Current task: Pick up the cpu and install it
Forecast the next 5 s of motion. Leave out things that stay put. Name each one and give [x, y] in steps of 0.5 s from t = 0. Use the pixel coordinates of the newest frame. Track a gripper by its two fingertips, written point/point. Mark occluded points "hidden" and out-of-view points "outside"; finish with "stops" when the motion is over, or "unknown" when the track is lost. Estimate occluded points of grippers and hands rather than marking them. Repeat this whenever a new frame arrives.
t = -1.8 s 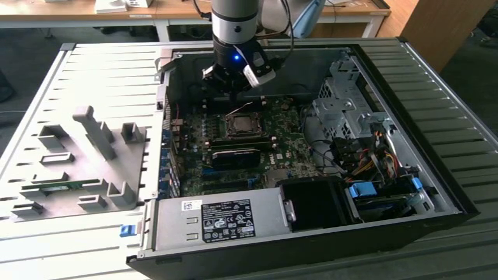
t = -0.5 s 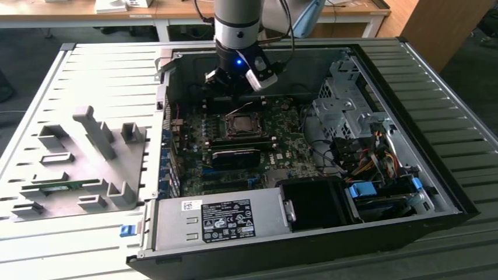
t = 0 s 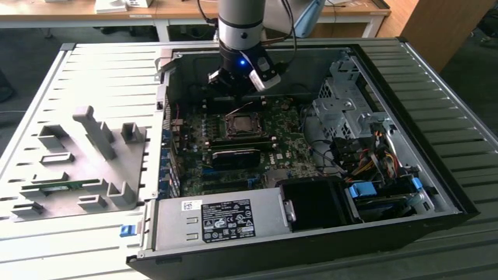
gripper: [239, 109]/[238, 109] [240, 109]/[240, 109] [242, 110]/[241, 110] [243, 110]/[242, 110] [244, 110]/[244, 110] [246, 111]/[245, 111] [247, 111]/[247, 111] [248, 112]/[248, 112] stops

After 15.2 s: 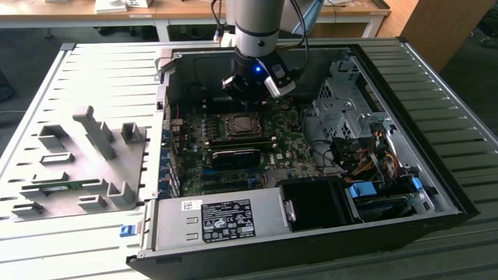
gripper: [251, 113]/[251, 113] [251, 107]/[251, 107] [251, 103]/[251, 103] [252, 106]/[252, 106] [253, 112]/[253, 112] [252, 116]/[251, 116] [252, 121]/[252, 121] [253, 124]/[253, 124] [252, 127]/[252, 127] [247, 129]/[247, 129] [244, 131]/[244, 131]

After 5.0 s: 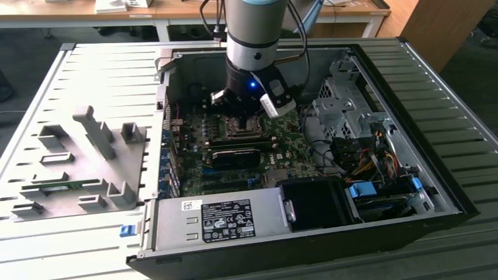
gripper: [244, 131]/[244, 131] [245, 133]/[244, 133] [242, 134]/[241, 134] [241, 136]/[241, 136] [241, 139]/[240, 139] [241, 139]/[240, 139] [240, 139]/[240, 139] [239, 140]/[239, 140] stops

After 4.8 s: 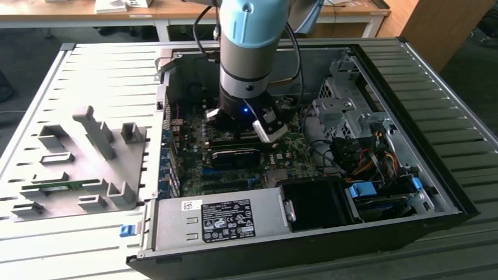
gripper: [239, 143]/[239, 143] [237, 143]/[237, 144] [234, 145]/[234, 145] [234, 145]/[234, 145] [233, 145]/[233, 145] [232, 146]/[231, 146] [231, 144]/[230, 144] stops

